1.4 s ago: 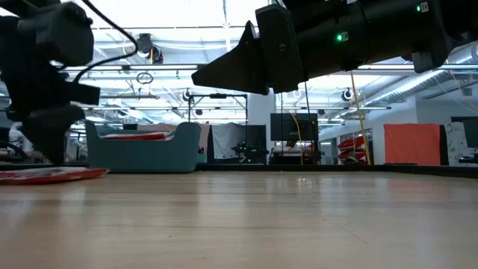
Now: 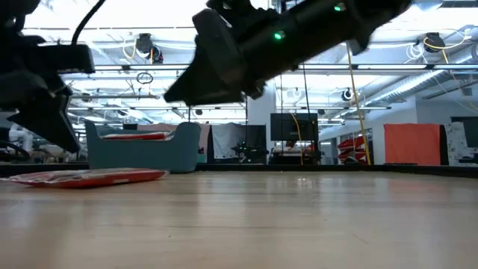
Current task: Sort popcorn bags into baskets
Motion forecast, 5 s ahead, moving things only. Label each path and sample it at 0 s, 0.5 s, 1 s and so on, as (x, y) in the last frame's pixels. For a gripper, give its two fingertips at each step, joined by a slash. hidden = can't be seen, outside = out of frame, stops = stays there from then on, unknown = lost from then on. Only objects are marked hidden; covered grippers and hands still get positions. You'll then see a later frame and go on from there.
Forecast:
red popcorn bag: (86, 178) (86, 178) (86, 177) (88, 173) (88, 166) (77, 145) (60, 100) (47, 70) (54, 91) (64, 88) (112, 54)
robot's left gripper: (79, 150)/(79, 150) (72, 173)/(72, 174) (74, 179)/(73, 180) (76, 179)/(75, 179) (78, 177)/(78, 178) (85, 104)/(83, 103) (103, 70)/(92, 62) (125, 81)/(86, 51) (108, 74)/(81, 54) (91, 63)/(85, 60) (109, 39)/(107, 37)
robot's right gripper: (169, 98)/(188, 103) (121, 165)/(137, 147) (139, 175)/(135, 150) (132, 178)/(124, 160) (114, 171)/(113, 167) (99, 162)/(99, 160) (80, 98)/(77, 95) (63, 57)/(60, 53) (102, 67)/(99, 64) (112, 77)/(101, 52) (183, 54)/(179, 29)

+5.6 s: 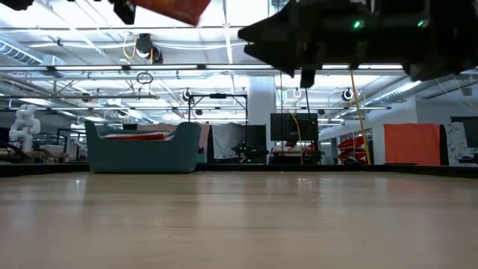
red popcorn bag: (167, 3) hidden hidden hidden (190, 43) (189, 87) (191, 104) (191, 110) (189, 115) (177, 98) (159, 67)
robot's left gripper: outside outside outside outside outside outside (199, 87)/(196, 76) (198, 98)/(193, 90) (197, 105)/(196, 103) (177, 110)/(175, 109) (141, 64)/(139, 63)
robot's right gripper: (240, 33)/(245, 48) outside/(216, 6) outside outside (201, 41)/(202, 42) (206, 111)/(207, 112) (209, 119)/(210, 120) (213, 129)/(214, 130) (213, 128)/(214, 130) (209, 122)/(216, 130) (221, 106)/(226, 117)

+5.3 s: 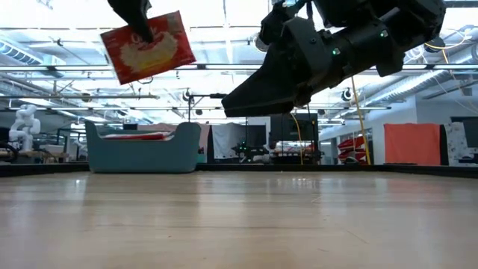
red popcorn bag: (148, 48) (148, 72) (142, 95) (134, 107) (133, 118) (132, 130) stops
robot's left gripper: (152, 43)/(151, 43) (153, 69)/(153, 69) (145, 93)/(144, 93) (138, 106)/(138, 105) (137, 106)/(137, 106) (135, 105)/(136, 105) (139, 129)/(139, 130) (133, 111)/(134, 113) (119, 93)/(118, 93) (54, 104)/(39, 100) outside
robot's right gripper: (224, 105)/(227, 114) (222, 99)/(224, 107) (223, 98)/(225, 108) (223, 100)/(225, 109) (223, 100)/(225, 109) (224, 100)/(225, 109) (223, 100)/(225, 109) (223, 100)/(225, 109) (223, 93)/(225, 106) (181, 47)/(192, 72) outside/(53, 115)

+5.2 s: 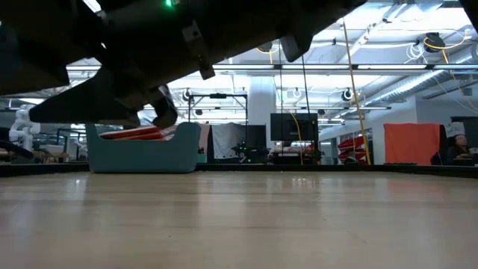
red popcorn bag: hidden hidden (11, 187) (10, 186) (8, 187) (11, 173) (19, 138) (56, 127) (71, 123) (75, 120) (89, 110)
robot's left gripper: outside outside (1, 165)/outside outside (5, 152)/outside (24, 138)/(1, 135) (80, 88)/(69, 84) (80, 49)/(69, 40) (83, 97)/(60, 76) (94, 114)/(74, 92) (95, 85)/(90, 81)
robot's right gripper: outside/(36, 114) outside/(57, 125) (38, 171)/(88, 175) (35, 163)/(82, 167) (51, 209)/(63, 208) (39, 185)/(40, 185) (69, 102)/(69, 102) (126, 81)/(126, 81) (146, 64)/(146, 64) (148, 62)/(148, 62) (169, 20)/(174, 19)

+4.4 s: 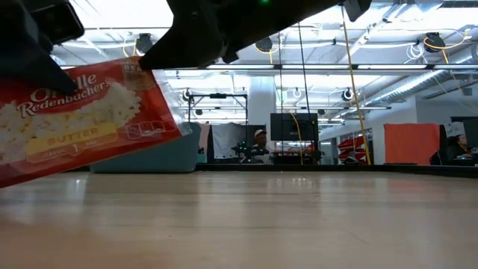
red popcorn bag: (73, 122) (84, 114) (110, 95) (133, 86) (148, 90) (148, 95) (151, 75) (200, 23) (205, 22) (201, 27) (200, 28)
robot's left gripper: (94, 114)/(69, 87) (93, 91)/(91, 89) (106, 71)/(103, 69) (130, 62)/(127, 61) (151, 74)/(149, 73) (153, 76)/(149, 73) (140, 25)/(131, 16) outside outside outside (200, 5)/outside
robot's right gripper: (146, 63)/(146, 63) (161, 43)/(164, 42) outside (185, 42)/(202, 67) (170, 82)/(183, 96) (174, 90)/(175, 91) (175, 83)/(176, 84) (216, 11)/(217, 13) (216, 27)/(217, 29) (214, 35)/(215, 36) (215, 32)/(216, 34)

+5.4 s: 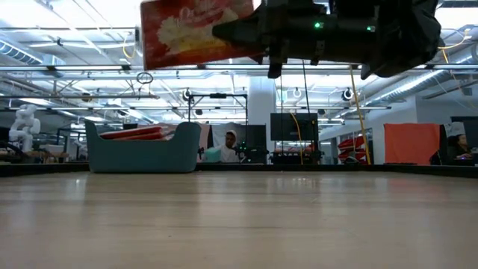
red popcorn bag: (199, 28) (181, 46) (165, 53) (149, 60) (139, 74) (136, 94) (135, 109) (134, 116) (133, 123) (134, 128) (134, 128)
robot's left gripper: (182, 9)/outside (183, 45)/(177, 38) (174, 49)/(172, 48) (149, 49)/(148, 49) (141, 66)/(140, 66) (136, 86)/(135, 86) (136, 105)/(135, 105) (135, 110)/(134, 111) (138, 108)/(135, 111) (146, 106)/(148, 108) (171, 47)/(171, 47)
robot's right gripper: (215, 32)/(215, 34) (196, 48)/(197, 49) (200, 53)/(205, 57) (212, 67)/(223, 69) (196, 54)/(200, 58) (198, 60)/(202, 62) (204, 62)/(208, 65) stops

